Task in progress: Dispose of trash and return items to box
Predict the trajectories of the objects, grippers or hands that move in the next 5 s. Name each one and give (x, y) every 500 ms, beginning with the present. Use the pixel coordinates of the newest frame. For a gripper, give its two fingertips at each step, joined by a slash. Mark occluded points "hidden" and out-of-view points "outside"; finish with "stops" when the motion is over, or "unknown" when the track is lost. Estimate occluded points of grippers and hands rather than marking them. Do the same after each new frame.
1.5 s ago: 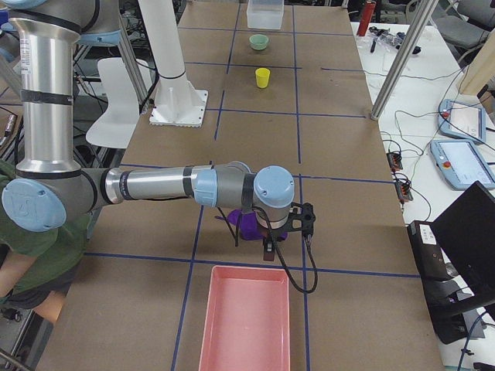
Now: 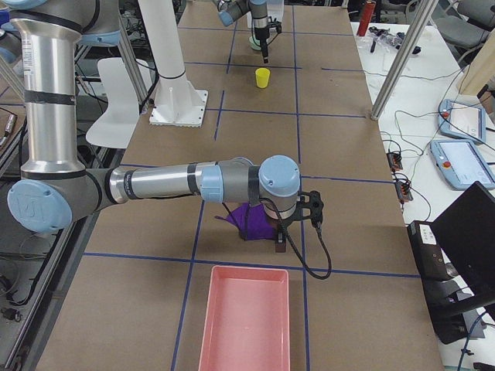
purple cloth: (258, 219) (258, 219) (258, 219) (258, 219) (258, 219) (258, 219) (258, 219) (258, 219) (258, 218) (259, 217) (264, 210)
yellow cup: (262, 77) (262, 77) (262, 77) (263, 77) (263, 77) (266, 70) (273, 61) (279, 52) (283, 45) (287, 37) (290, 21)
left gripper: (266, 63)/(266, 60) (265, 68)/(265, 65) (265, 70)/(265, 67) (264, 71)/(264, 69) (263, 72)/(263, 71) (266, 65)/(266, 64) (273, 56)/(273, 54) (279, 47)/(279, 45) (283, 40)/(283, 38) (286, 34)/(286, 32) outside
right gripper: (281, 252)/(280, 241) (281, 252)/(280, 241) (280, 244)/(280, 234) (280, 236)/(280, 226) (279, 227)/(279, 218) (276, 220)/(276, 211) (276, 222)/(276, 213) (275, 224)/(275, 214) (273, 221)/(273, 215) (271, 216)/(271, 213) (273, 205)/(273, 202)

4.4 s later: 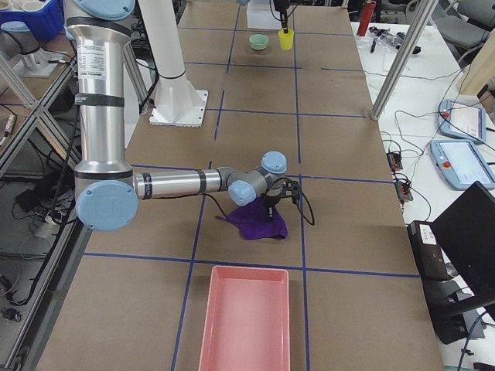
purple cloth: (258, 218) (263, 211) (268, 203) (271, 205) (273, 210) (271, 215) (269, 219) (264, 230) (255, 255) (246, 280) (246, 316)
yellow cup: (286, 39) (289, 23) (292, 8) hidden hidden hidden hidden (269, 11) stops
left gripper: (286, 34)/(286, 32) outside outside outside outside outside outside outside outside outside (280, 9)/(279, 7)
right gripper: (271, 218)/(271, 215) (273, 207)/(273, 204) (275, 196)/(275, 193) (277, 197)/(277, 194) (280, 202)/(280, 199) (277, 207)/(277, 204) (273, 212)/(273, 209) (268, 224)/(268, 221) (261, 251)/(261, 248) (254, 278)/(254, 275) (255, 318)/(255, 315)

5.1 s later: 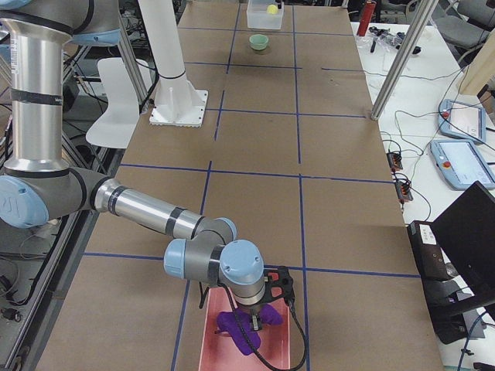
light green bowl: (258, 42) (258, 42) (258, 42) (258, 42) (260, 37) (261, 33) (263, 28) hidden hidden hidden hidden
left gripper: (280, 9)/(279, 7) (272, 21)/(272, 18) (266, 30)/(266, 27) (260, 39)/(260, 37) (261, 35)/(261, 33) (262, 30)/(262, 28) (264, 25)/(264, 24) outside outside outside outside
right gripper: (256, 329)/(256, 325) (260, 336)/(259, 324) (266, 301)/(266, 288) (272, 260)/(272, 248) (274, 252)/(274, 241) (275, 246)/(275, 236) (277, 240)/(277, 230) stops

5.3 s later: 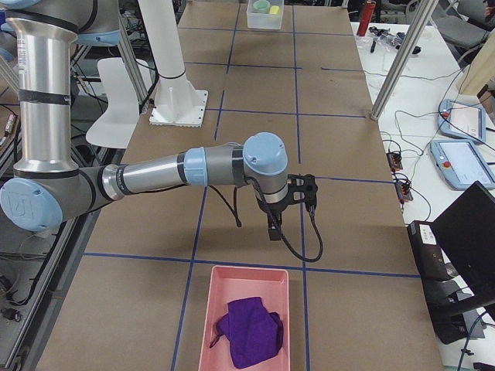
right gripper: (275, 240)/(275, 230) (273, 243)/(273, 232) (272, 245)/(272, 234) (270, 250)/(270, 239) (267, 257)/(267, 246) (269, 265)/(269, 253) (270, 268)/(270, 257) (270, 267)/(270, 255) stops

